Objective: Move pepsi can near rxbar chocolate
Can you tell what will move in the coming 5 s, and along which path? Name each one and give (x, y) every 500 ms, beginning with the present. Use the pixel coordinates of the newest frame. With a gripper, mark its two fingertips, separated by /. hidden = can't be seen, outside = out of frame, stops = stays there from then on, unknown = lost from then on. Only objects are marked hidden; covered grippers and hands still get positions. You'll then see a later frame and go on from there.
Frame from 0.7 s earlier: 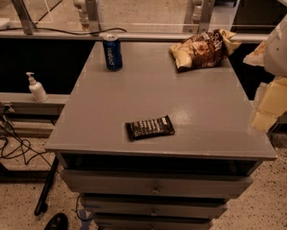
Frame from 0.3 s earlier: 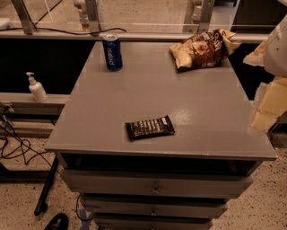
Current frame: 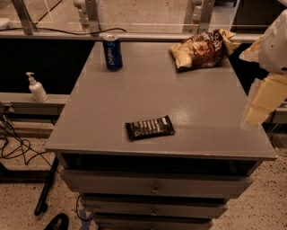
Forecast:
blue pepsi can: (113, 53) (113, 53) (113, 53) (113, 53) (113, 53) (113, 53) (113, 53) (113, 53) (113, 53) (117, 50) (126, 46)
robot gripper: (246, 127)/(240, 57) (211, 104)/(215, 44) (185, 91)/(196, 39) (164, 84)/(181, 38) (143, 77)/(165, 38) (121, 71)/(147, 38) (99, 64)/(128, 38) (95, 63)/(120, 39) (95, 61)/(116, 40) (106, 54)/(113, 45) (116, 50)/(122, 41)

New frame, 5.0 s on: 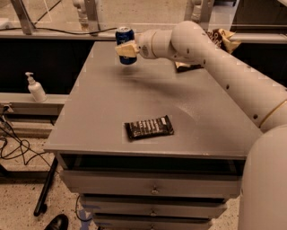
blue pepsi can: (126, 46) (144, 60) (161, 75) (178, 88) (187, 95) (185, 96) (182, 99) (178, 101) stops
robot gripper: (116, 50)/(122, 41) (134, 66)/(141, 54) (151, 82)/(159, 67) (168, 96)/(176, 79) (177, 104)/(185, 86) (174, 106)/(183, 87) (171, 109)/(179, 90) (168, 111)/(176, 92) (168, 115)/(177, 88) (177, 119)/(190, 79) (200, 118)/(224, 68)

